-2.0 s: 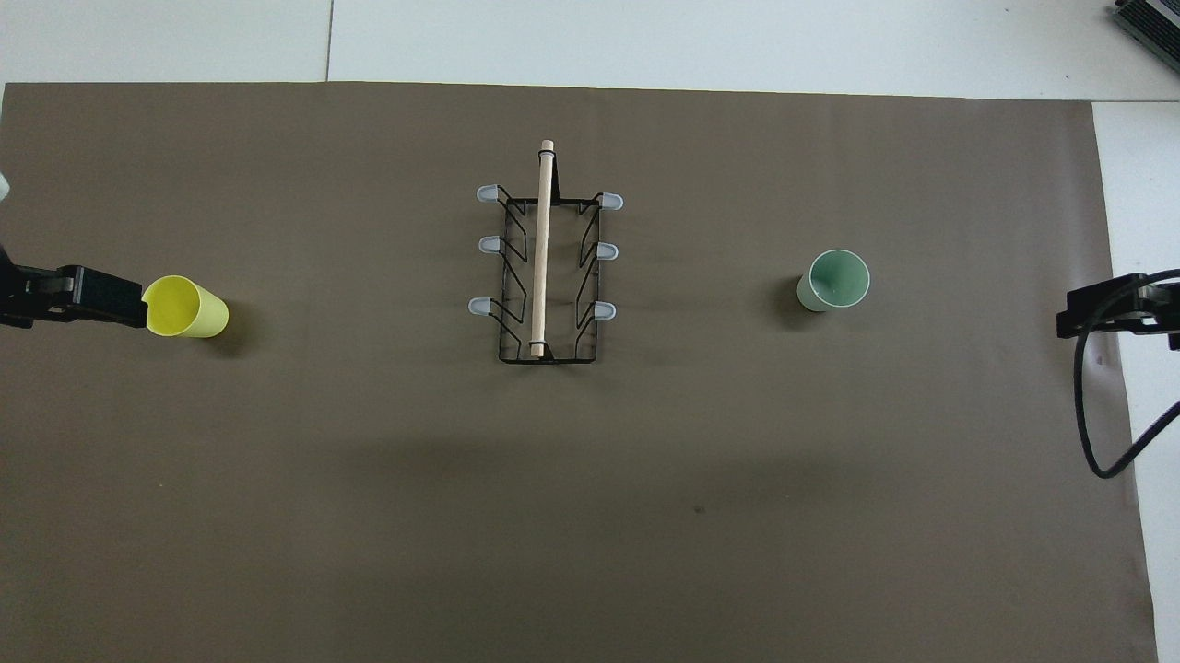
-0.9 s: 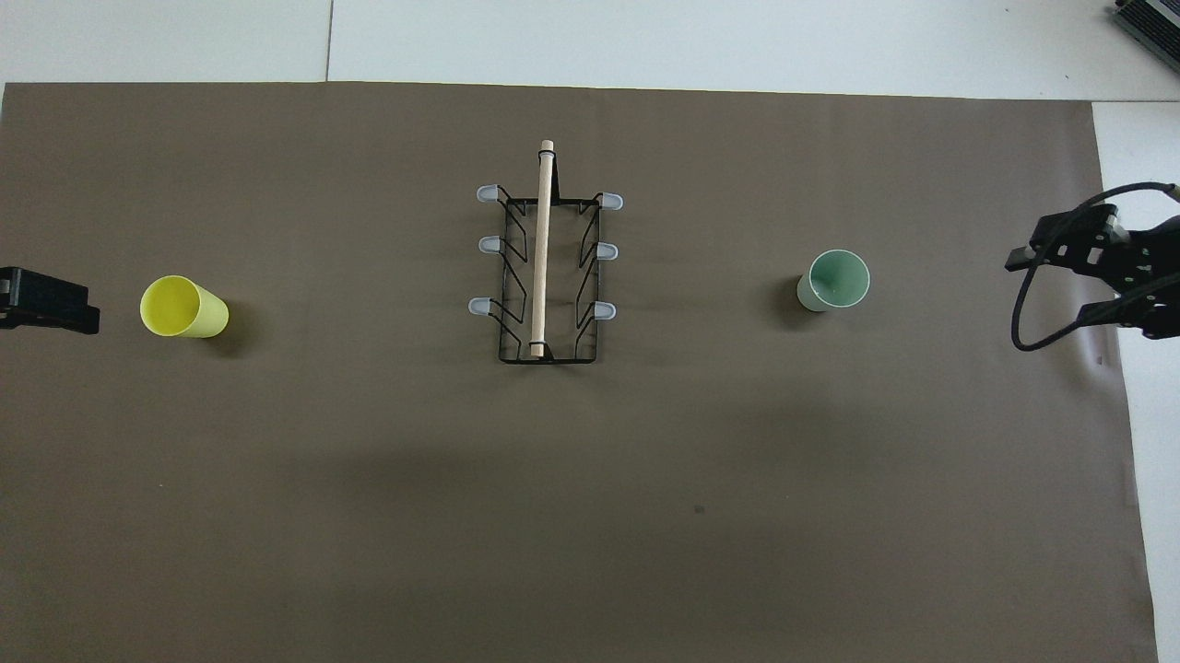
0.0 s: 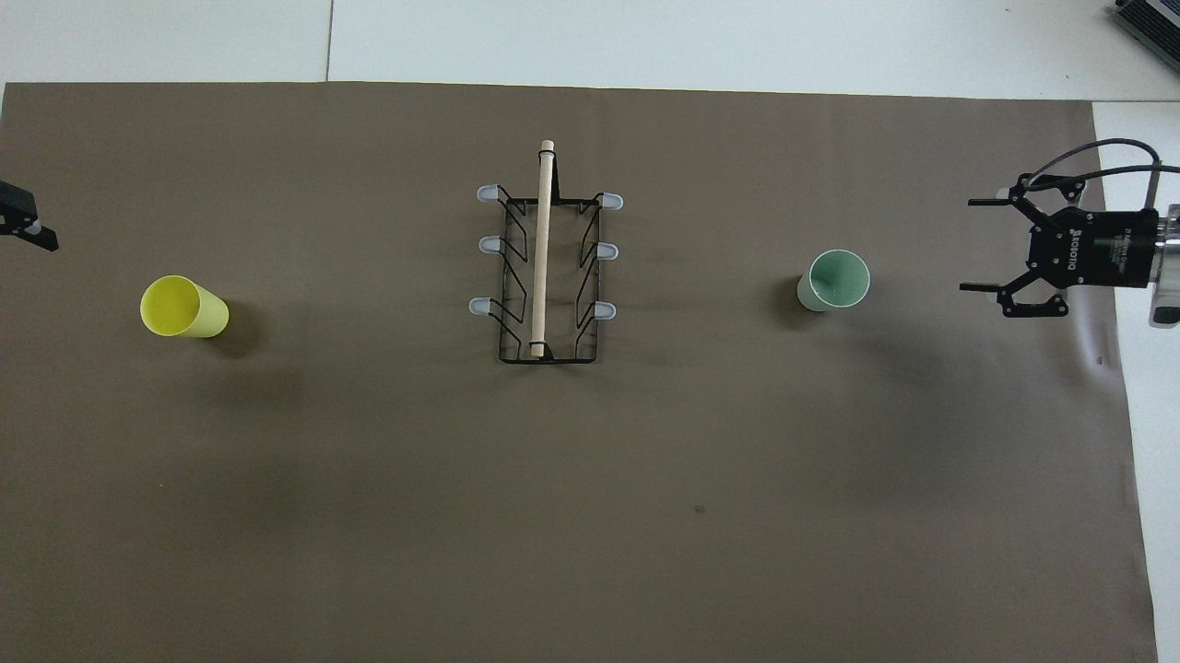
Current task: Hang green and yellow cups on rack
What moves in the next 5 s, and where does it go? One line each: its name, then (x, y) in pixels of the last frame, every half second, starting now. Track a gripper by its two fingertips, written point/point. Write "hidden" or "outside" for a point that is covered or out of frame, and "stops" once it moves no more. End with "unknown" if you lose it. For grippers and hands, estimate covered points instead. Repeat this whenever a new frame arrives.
pale green cup: (833, 280) (833, 280) (833, 280) (833, 280) (833, 280) (831, 278) (829, 264) (828, 244) (798, 220) (786, 200) (757, 197)
robot's left gripper: (56, 230)/outside (33, 219)/outside (27, 223)/(28, 297) (32, 211)/(47, 279) (40, 229)/(56, 293) (83, 279)/(100, 339) (121, 294)/(142, 352) (162, 292)/(190, 346) (167, 288)/(200, 341) (179, 280)/(215, 330) (183, 276)/(220, 325)
robot's right gripper: (937, 302)/(948, 230) (898, 324)/(902, 259) (875, 322)/(881, 260) (849, 310)/(858, 249) (834, 308)/(844, 247) (824, 306)/(833, 247) (818, 294)/(826, 249) (818, 267)/(823, 216) (805, 242)/(793, 200) (799, 208)/(775, 200) (769, 188)/(746, 218)

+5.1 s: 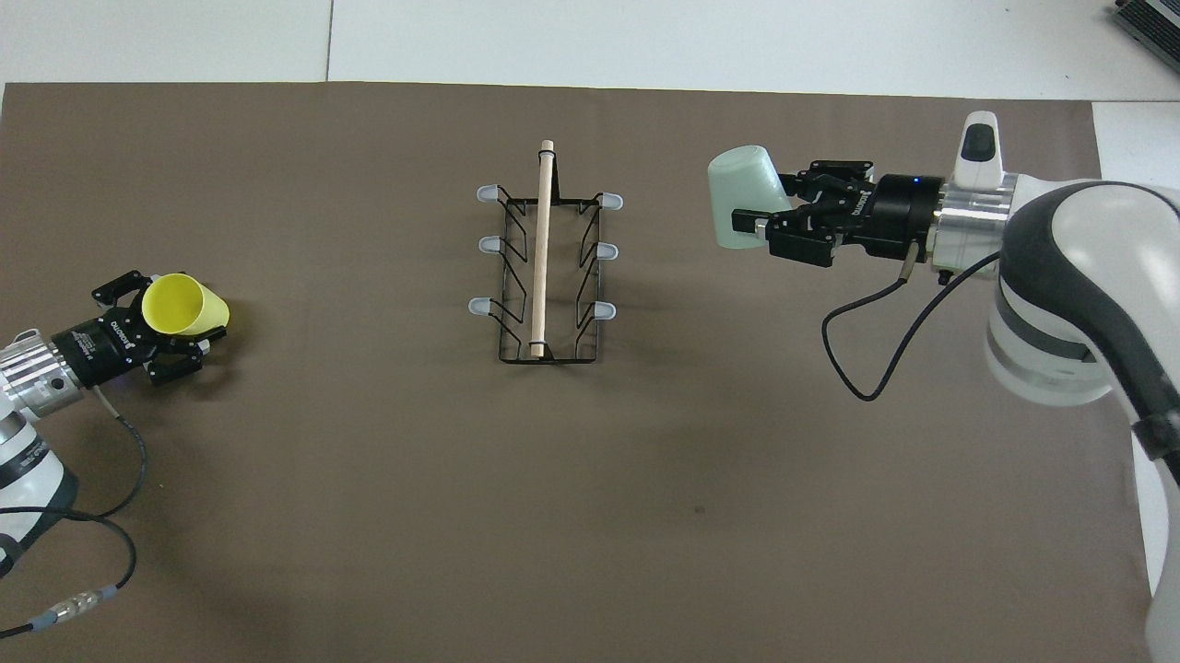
yellow cup: (184, 306) (180, 300) (156, 277) (118, 241) (76, 224) (52, 230) (42, 243) (75, 260) (115, 276) (191, 287) (230, 296)
pale green cup: (749, 197) (657, 250) (624, 284) (623, 295) (618, 300) (611, 306) (607, 315) stops
robot's left gripper: (186, 275)/(223, 325) (198, 279)/(224, 313) (167, 254)/(197, 290) (138, 216)/(166, 260) (87, 197)/(111, 249) (46, 207)/(66, 262) (35, 215)/(46, 274) (79, 228)/(75, 289) (109, 243)/(97, 305) (171, 248)/(159, 310) (243, 274)/(230, 338)
robot's right gripper: (745, 183)/(722, 219) (655, 240)/(624, 281) (649, 256)/(614, 298) (640, 276)/(608, 317) (637, 279)/(604, 319) (624, 290)/(592, 330) (623, 293)/(592, 333) (635, 289)/(593, 342) (682, 264)/(630, 318) (790, 217)/(744, 277) (877, 222)/(835, 280)

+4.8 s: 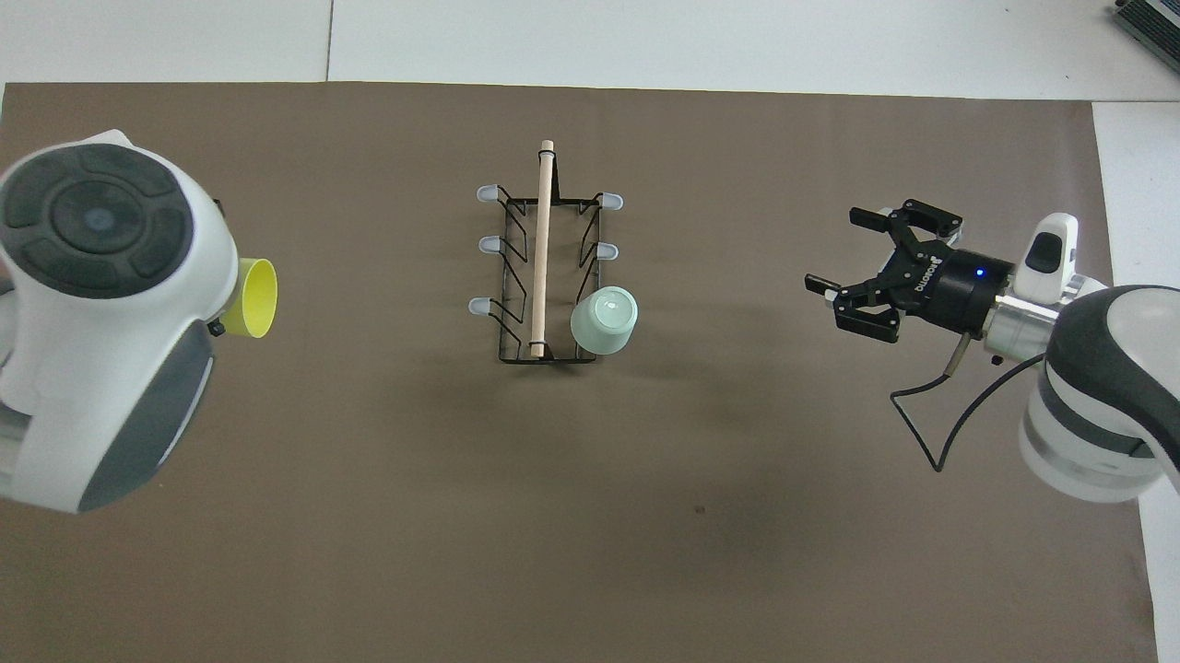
yellow cup: (230, 296) hidden (297, 309) (391, 305) (436, 306) (443, 306) (463, 301) (471, 305) (487, 311) stops
robot's left gripper: (204, 259)/(192, 322) (280, 292)/(264, 354) (316, 273)/(293, 334) (400, 269)/(382, 325) (422, 275)/(407, 327) (429, 275)/(414, 328) (454, 271)/(436, 320) (462, 276)/(446, 325) (483, 272)/(459, 339) (485, 271)/(460, 342) (477, 281)/(452, 358)
robot's right gripper: (847, 217)/(806, 278) (903, 231)/(858, 284) (977, 228)/(908, 267) (1041, 260)/(956, 270) (1149, 345)/(1050, 330) (1173, 364)/(1071, 345) stops

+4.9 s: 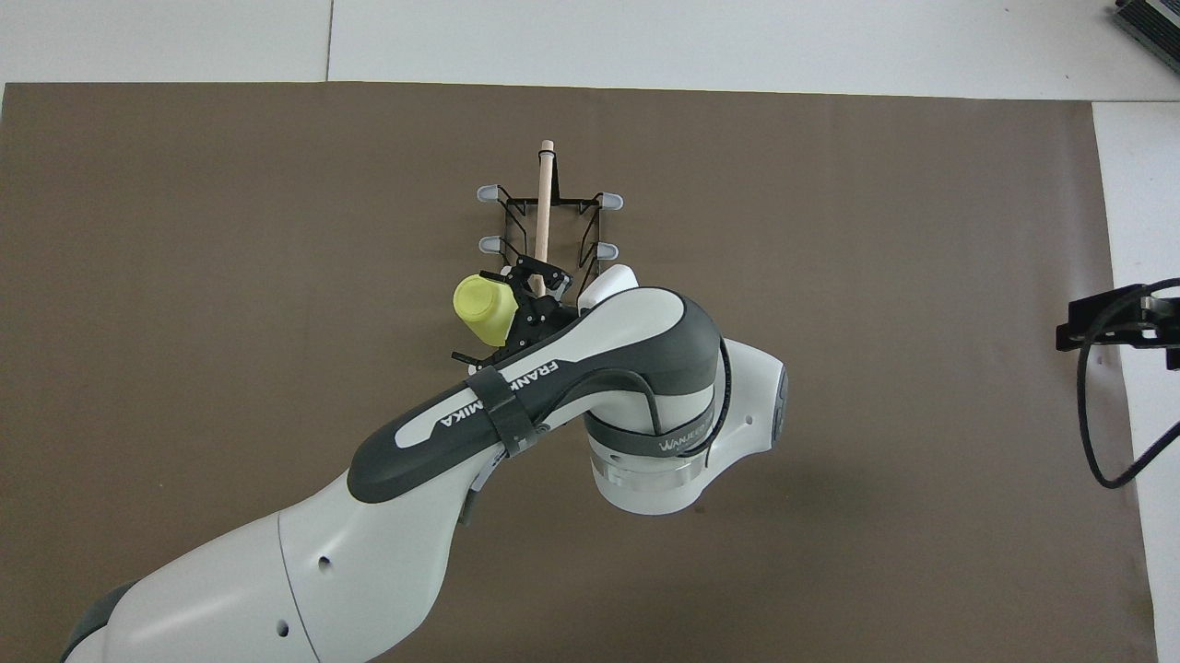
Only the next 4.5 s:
robot's left gripper: (479, 278)/(454, 354) (421, 250)/(396, 334) (337, 219)/(295, 303) (214, 197)/(139, 272) (168, 228)/(63, 262) (75, 252)/outside (77, 276)/outside (88, 298)/outside (97, 316)/outside (105, 331)/outside

